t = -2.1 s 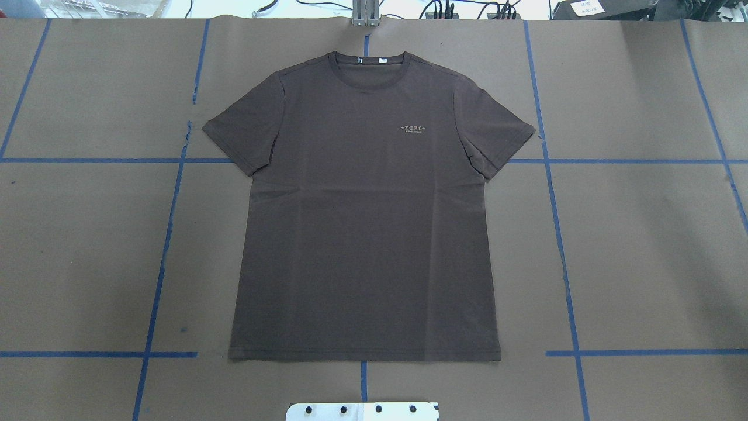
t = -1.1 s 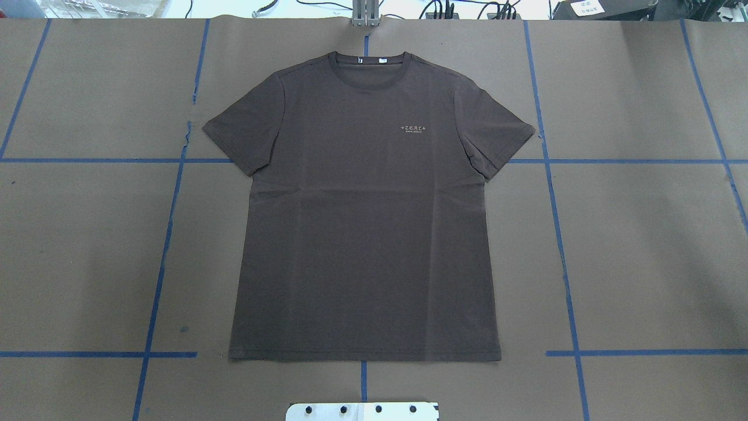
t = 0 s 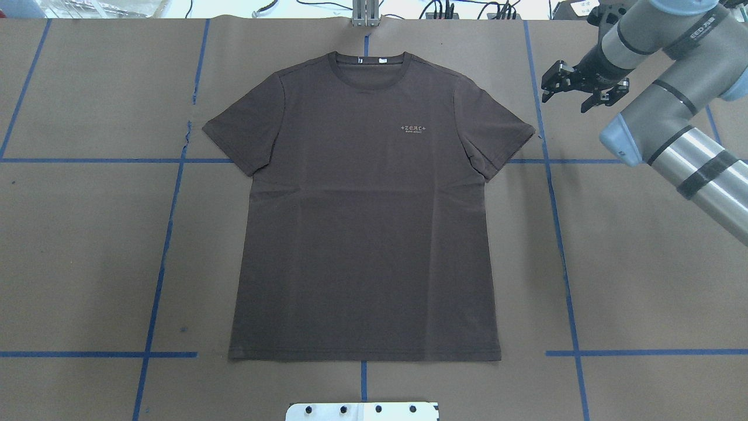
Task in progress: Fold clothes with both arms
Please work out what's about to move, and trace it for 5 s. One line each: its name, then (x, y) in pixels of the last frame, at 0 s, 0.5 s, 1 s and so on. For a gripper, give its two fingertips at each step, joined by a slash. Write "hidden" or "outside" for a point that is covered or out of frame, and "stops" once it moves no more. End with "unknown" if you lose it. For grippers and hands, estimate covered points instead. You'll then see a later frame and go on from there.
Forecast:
robot's left gripper: outside outside outside outside outside outside outside (28, 110)/(69, 116) (141, 107)/(176, 109) (168, 106)/(200, 105) (192, 123)/(220, 123)
robot's right gripper: (543, 100)/(579, 109) (523, 113)/(555, 122) (518, 127)/(545, 133) (523, 131)/(534, 134) (500, 122)/(501, 122) (435, 115)/(436, 115) (425, 102)/(441, 106) (470, 129)/(509, 140) (520, 149)/(560, 161) (546, 148)/(585, 161) (544, 149)/(584, 162)

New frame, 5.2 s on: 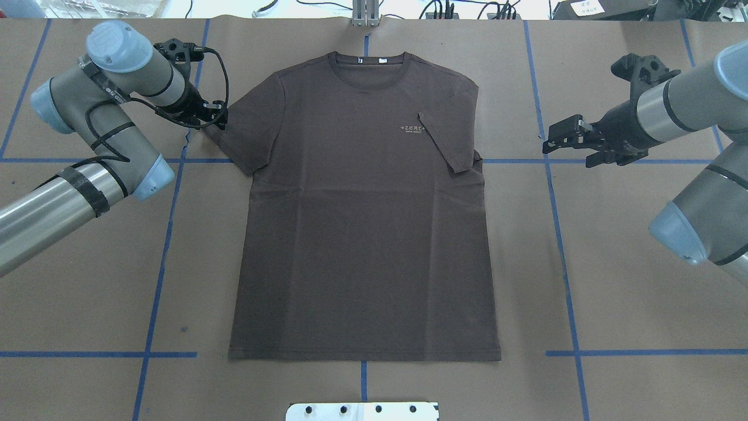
robot's left gripper: (198, 128)/(223, 128) (208, 129)/(219, 130) (228, 112)/(228, 112) (268, 99)/(269, 99) (300, 121)/(301, 121) (313, 126)/(314, 126) (301, 129)/(316, 126) (257, 161)/(292, 152) (244, 171)/(279, 162) stops
robot's right gripper: (544, 150)/(584, 162) (544, 151)/(584, 163) (545, 151)/(585, 163) (544, 152)/(584, 165) (543, 154)/(583, 166) (543, 155)/(582, 165) (513, 157)/(551, 172) (457, 238)/(497, 259) (465, 310)/(502, 334) (481, 339)/(515, 363) (482, 349)/(516, 372)

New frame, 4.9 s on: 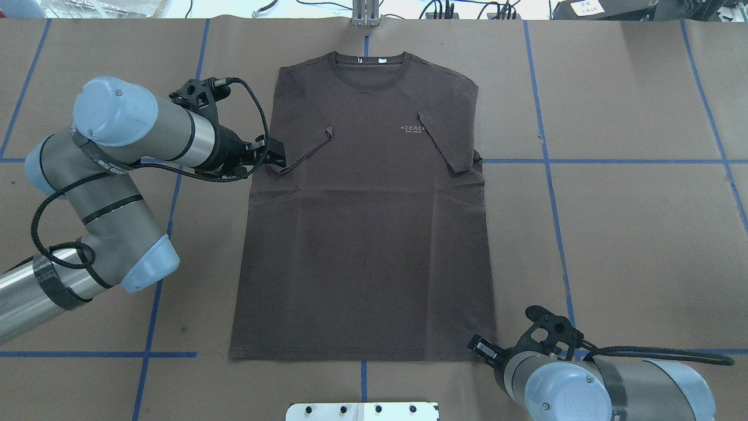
robot's left gripper: (248, 174)/(283, 163) (248, 173)/(283, 163) (250, 192)/(285, 179) (230, 279)/(266, 265) (226, 336)/(261, 322) (222, 347)/(256, 334) (225, 355)/(255, 343) (229, 354)/(250, 346) (242, 352)/(243, 352) (249, 357)/(250, 357) (240, 344)/(240, 344)
robot's right gripper: (482, 348)/(516, 371) (486, 355)/(506, 369) (490, 361)/(490, 361) (489, 353)/(489, 353) (490, 351)/(491, 351) (491, 351)/(491, 351) (491, 350)/(491, 350) (490, 350)/(490, 350) (489, 350)/(489, 350) (493, 349)/(494, 350) (509, 311)/(509, 312)

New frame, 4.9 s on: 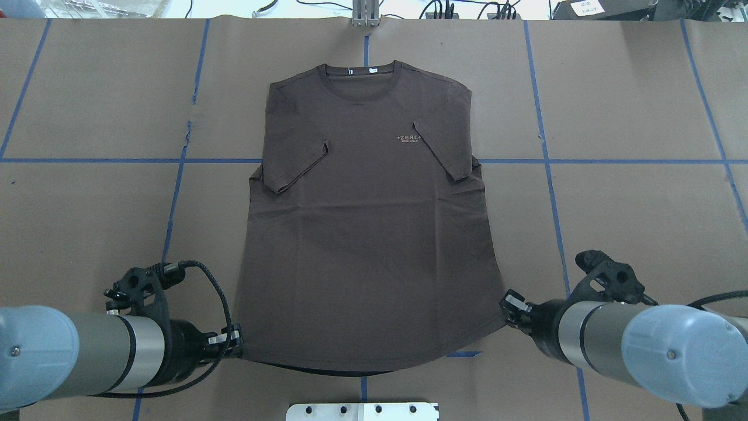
dark brown T-shirt: (368, 220) (369, 180) (368, 161) (366, 147) (366, 144) (365, 141) stops
robot's left gripper: (240, 351)/(241, 351) (257, 234)/(257, 233) (265, 150)/(265, 149) (258, 111)/(258, 111) (253, 104)/(254, 104) (250, 91)/(250, 91) (252, 82)/(256, 81) (255, 82)/(266, 77) (252, 85)/(264, 80) stops
robot's right gripper: (510, 320)/(510, 321) (486, 212)/(487, 212) (479, 142)/(479, 142) (471, 103)/(471, 103) (475, 93)/(475, 93) (475, 90)/(475, 90) (474, 90)/(475, 90) (458, 95)/(480, 110) (471, 157)/(495, 175) (467, 190)/(491, 208) (466, 197)/(487, 212)

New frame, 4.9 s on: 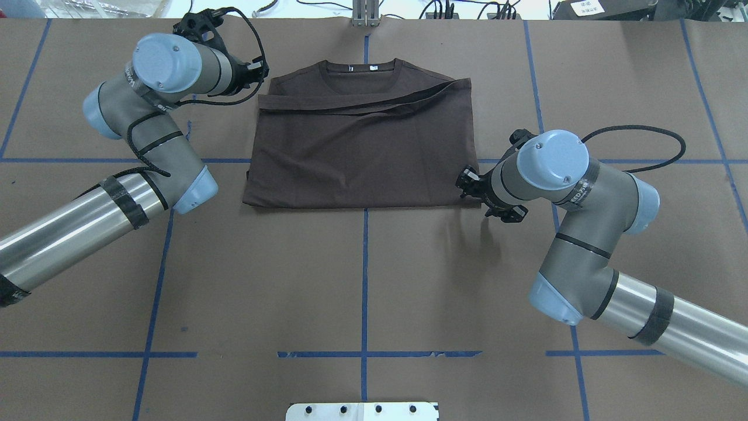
dark brown T-shirt: (363, 138) (363, 138) (362, 139) (399, 191) (427, 269) (428, 285) stops
robot's left gripper: (247, 85)/(260, 80) (244, 87)/(256, 82) (244, 88)/(256, 82) (240, 89)/(252, 84) (246, 94)/(255, 90) (268, 151)/(284, 143) (264, 229)/(290, 215) (269, 249)/(294, 237) (278, 249)/(290, 243) (277, 262)/(295, 254) (286, 264)/(289, 263)
robot's right gripper: (465, 197)/(487, 213) (472, 193)/(486, 205) (472, 198)/(472, 198) (494, 277)/(495, 277) (497, 391)/(498, 392) (481, 391)/(516, 409) (482, 323)/(531, 353) (487, 295)/(533, 327) (487, 294)/(532, 326) stops

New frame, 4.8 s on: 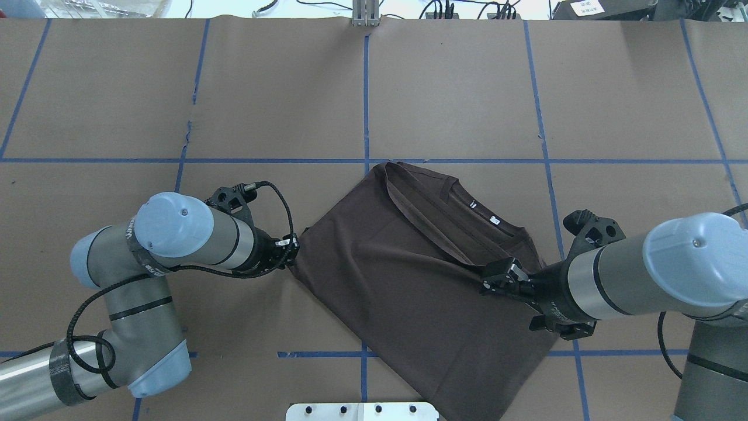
dark brown T-shirt: (428, 285) (429, 285) (406, 261) (381, 234) (356, 207) stops
robot's left gripper: (282, 265)/(293, 260) (287, 264)/(287, 264) (271, 221)/(271, 221) (275, 128)/(275, 128) (261, 86)/(275, 81) (233, 100)/(249, 95) (227, 103)/(243, 97) (229, 105)/(244, 99) (231, 106)/(247, 100) (235, 111)/(250, 105) (235, 113)/(250, 107)
robot's right gripper: (485, 291)/(530, 323) (481, 287)/(525, 318) (480, 271)/(523, 303) (483, 254)/(525, 288) (485, 239)/(525, 272) (426, 206)/(464, 235) (402, 155)/(441, 174) (389, 107)/(424, 122) (380, 96)/(408, 107) (372, 95)/(398, 105) (373, 99)/(394, 107)

